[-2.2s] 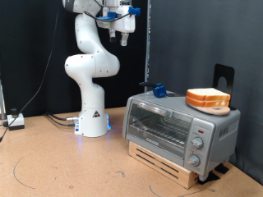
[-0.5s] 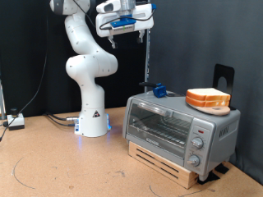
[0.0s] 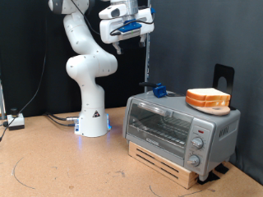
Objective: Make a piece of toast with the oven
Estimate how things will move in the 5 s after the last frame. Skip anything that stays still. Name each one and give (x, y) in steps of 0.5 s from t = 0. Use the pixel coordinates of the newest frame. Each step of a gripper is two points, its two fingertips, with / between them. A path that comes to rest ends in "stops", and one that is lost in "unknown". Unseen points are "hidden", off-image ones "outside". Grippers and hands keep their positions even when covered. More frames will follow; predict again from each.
glass oven door with handle: (157, 129) (157, 129) (157, 129) (157, 129) (157, 129) (157, 129) (157, 129) (155, 130) (150, 135) (144, 142) (142, 144)
gripper: (122, 53)/(141, 47) (130, 57)/(146, 50) (128, 73)/(145, 65) (130, 76)/(146, 67) (127, 88)/(144, 80) (128, 98)/(145, 89) (129, 112)/(146, 104) (126, 114)/(143, 106) (110, 122)/(130, 116) (100, 134)/(121, 129) (100, 141)/(122, 136)

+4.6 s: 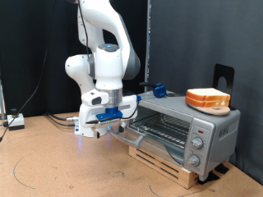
glass oven door with handle: (143, 143) (142, 144) (141, 148) (136, 161) (137, 163) stops
gripper: (99, 136)/(120, 131) (101, 141)/(123, 136) (99, 147)/(121, 143) (88, 163)/(110, 162) (84, 175)/(107, 173) (85, 167)/(108, 160) (94, 158)/(115, 146) (104, 135)/(123, 121) (110, 121)/(128, 107) (137, 107)/(142, 90) (147, 94)/(143, 80)

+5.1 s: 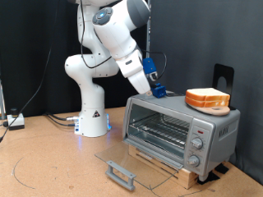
gripper: (149, 93)/(145, 79) (163, 74)/(150, 70) (159, 65)/(146, 59) (156, 66)/(143, 64) (150, 70)/(142, 66) (152, 73)/(147, 67) (153, 71)/(145, 66) (153, 67)/(145, 63) (153, 67)/(145, 63) (154, 73)/(146, 69) (157, 78)/(149, 73)

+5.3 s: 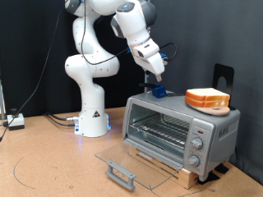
spatula with blue grip block: (161, 90) (161, 90) (161, 90) (161, 90) (161, 90) (161, 90) (161, 87) (160, 79) (155, 76) (146, 77) (135, 77)
gripper: (158, 80)/(149, 74) (160, 85)/(151, 79) (163, 88)/(153, 82) (163, 90)/(154, 85) (163, 94)/(154, 88) (162, 93)/(155, 89) (161, 90)/(157, 86) (162, 81)/(157, 78) (160, 78)/(157, 77) (143, 80)/(141, 79) (122, 81)/(122, 80)

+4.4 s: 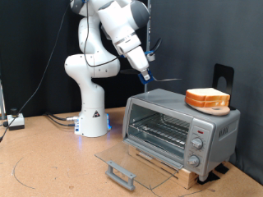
spatula with blue grip block: (149, 76) (137, 77) (130, 78) (139, 81) (148, 83) (154, 84) (160, 86) (164, 88) (168, 89) (170, 91) (179, 93)
gripper: (147, 79)/(145, 78) (124, 81)/(124, 80) (129, 81)/(129, 80) (144, 85)/(142, 82) (146, 85)/(144, 83) (152, 86)/(150, 84) (157, 88)/(155, 86) (161, 90)/(160, 88) (165, 91)/(162, 88) (167, 94)/(164, 90) (176, 96)/(173, 92)

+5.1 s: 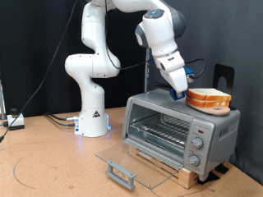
spatula with blue grip block: (181, 93) (185, 92) (186, 89) (181, 85) (167, 86) (144, 87) (118, 86) (104, 87) (101, 102) (101, 121) (112, 125)
slice of bread: (209, 94) (210, 93) (210, 88) (205, 83) (193, 84) (171, 86) (146, 86) (132, 87) (127, 102) (126, 121) (135, 124)
gripper: (179, 95)/(175, 92) (185, 95)/(181, 92) (185, 93)/(181, 89) (177, 87)/(174, 84) (167, 89)/(164, 86) (142, 91)/(141, 88) (117, 90)/(116, 87) (98, 89)/(98, 86) (99, 106)/(98, 101) (97, 126)/(95, 121) (108, 133)/(105, 128)

